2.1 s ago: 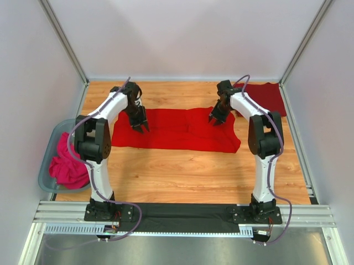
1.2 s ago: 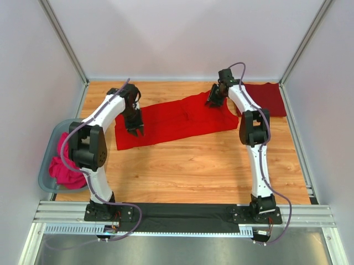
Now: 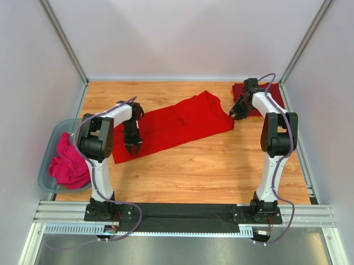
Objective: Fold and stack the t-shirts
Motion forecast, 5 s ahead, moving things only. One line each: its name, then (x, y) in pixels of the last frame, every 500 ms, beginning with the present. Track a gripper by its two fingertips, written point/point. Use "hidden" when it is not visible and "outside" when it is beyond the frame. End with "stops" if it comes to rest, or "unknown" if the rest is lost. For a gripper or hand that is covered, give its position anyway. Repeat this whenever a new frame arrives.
red t-shirt: (173, 126) (169, 125) (168, 126) (167, 128) (168, 127) (171, 127) (171, 126) (171, 126) (171, 126) (175, 129) (181, 135)
robot's left gripper: (133, 156)/(137, 155) (138, 146)/(143, 145) (141, 152)/(146, 151) (146, 172)/(149, 170) (148, 170)/(152, 168) (169, 165)/(174, 163) (146, 146)/(152, 144) (121, 139)/(126, 136) (121, 139)/(126, 136) (124, 140)/(129, 137) (134, 154)/(140, 152)
robot's right gripper: (230, 117)/(233, 119) (228, 111)/(229, 112) (219, 92)/(223, 96) (223, 97)/(230, 103) (218, 103)/(223, 108) (219, 93)/(222, 95) (222, 104)/(229, 111) (166, 154)/(175, 158) (155, 175)/(162, 178) (159, 179)/(161, 180) (191, 191)/(191, 191)

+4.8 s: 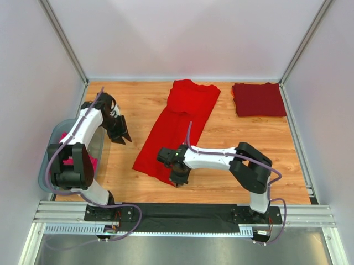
red t-shirt: (178, 131) (187, 144) (188, 144) (188, 144) (188, 144) (188, 144) (188, 144) (188, 144) (188, 144) (188, 136) (189, 127)
robot's left gripper: (126, 144)/(131, 141) (145, 178)/(152, 176) (154, 187)/(161, 184) (154, 192)/(160, 190) (155, 192)/(156, 191) (156, 190)/(161, 188) (158, 192)/(160, 191) (159, 192)/(159, 192) (160, 192)/(160, 192) (168, 166)/(168, 166) (166, 132)/(166, 132)
robot's right gripper: (178, 185)/(178, 185) (207, 199)/(208, 199) (202, 199)/(212, 200) (205, 196)/(212, 198) (210, 200)/(210, 200) (211, 200)/(212, 200) (206, 197)/(210, 198) (206, 199)/(206, 199) (210, 199)/(210, 199) (206, 174)/(206, 174) (209, 141)/(209, 141)

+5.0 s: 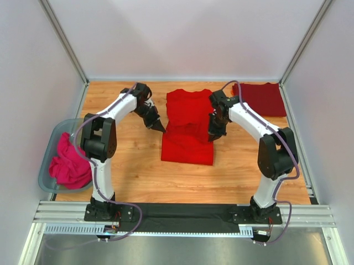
robot's left gripper: (166, 132)/(166, 132) (168, 124)/(168, 124) (169, 115)/(169, 115) (165, 111)/(167, 109) (169, 119)/(170, 118) (165, 113)/(168, 113) (167, 113)/(170, 113) (170, 115)/(173, 115) (172, 113)/(172, 113) (167, 108)/(167, 108) (161, 110)/(163, 110)
robot's right gripper: (209, 141)/(209, 141) (212, 127)/(212, 127) (211, 119)/(211, 119) (212, 117)/(216, 119) (212, 131)/(216, 133) (209, 126)/(213, 127) (211, 123)/(217, 124) (212, 120)/(217, 121) (213, 119)/(213, 119) (214, 119)/(214, 119) (215, 121)/(218, 122)

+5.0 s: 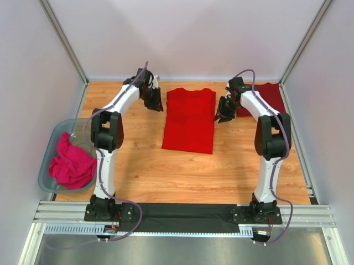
red t-shirt: (190, 121) (190, 121) (190, 121) (191, 124) (193, 126) (196, 134) (198, 138) (199, 140) (195, 143) (189, 149) (185, 154)
robot's left gripper: (161, 110)/(163, 110) (169, 126)/(172, 126) (164, 132)/(168, 131) (160, 148)/(167, 146) (165, 156)/(165, 156) (162, 169)/(162, 169) (162, 168)/(167, 166) (167, 168)/(171, 166) (167, 171)/(167, 171) (164, 177)/(164, 177) (160, 188)/(160, 188)
robot's right gripper: (215, 121)/(218, 122) (211, 149)/(216, 151) (212, 154)/(213, 154) (214, 158)/(214, 158) (214, 161)/(214, 161) (216, 169)/(216, 169) (216, 176)/(222, 178) (215, 176)/(220, 179) (218, 179)/(218, 179) (216, 185)/(220, 187) (209, 190)/(214, 191)

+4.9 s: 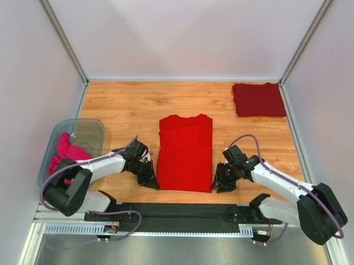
red t-shirt: (185, 154) (185, 154) (186, 154) (187, 150) (187, 144) (186, 138) (186, 130) (188, 125) (187, 125) stops
robot's left gripper: (159, 188)/(159, 188) (159, 189)/(159, 189) (159, 187)/(159, 187) (160, 178)/(160, 178) (163, 154)/(163, 154) (165, 125)/(165, 125) (165, 112)/(165, 112) (170, 100)/(172, 98) (169, 109)/(171, 107) (162, 119)/(169, 116) (167, 125)/(174, 122)
robot's right gripper: (211, 189)/(216, 191) (206, 192)/(210, 193) (212, 194)/(212, 194) (215, 184)/(215, 184) (216, 164)/(216, 164) (216, 131)/(216, 131) (210, 115)/(210, 115) (213, 110)/(219, 112) (208, 122)/(217, 125) (212, 131)/(212, 131) (208, 129)/(213, 131)

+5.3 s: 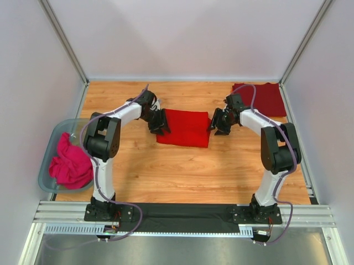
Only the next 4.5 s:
red t-shirt: (184, 128) (178, 134) (178, 134) (178, 132) stops
robot's left gripper: (164, 135)/(171, 132) (155, 126)/(163, 123) (151, 127)/(157, 125) (154, 122)/(157, 120) (154, 124)/(159, 121) (161, 144)/(167, 142) (158, 150)/(164, 148) (160, 134)/(167, 131) (160, 142)/(165, 139) (156, 147)/(162, 145)
robot's right gripper: (207, 131)/(214, 134) (203, 141)/(211, 144) (202, 140)/(208, 142) (204, 144)/(207, 144) (199, 122)/(207, 123) (195, 114)/(200, 115) (197, 109)/(197, 109) (201, 106)/(208, 110) (200, 113)/(207, 116) (197, 113)/(204, 115)

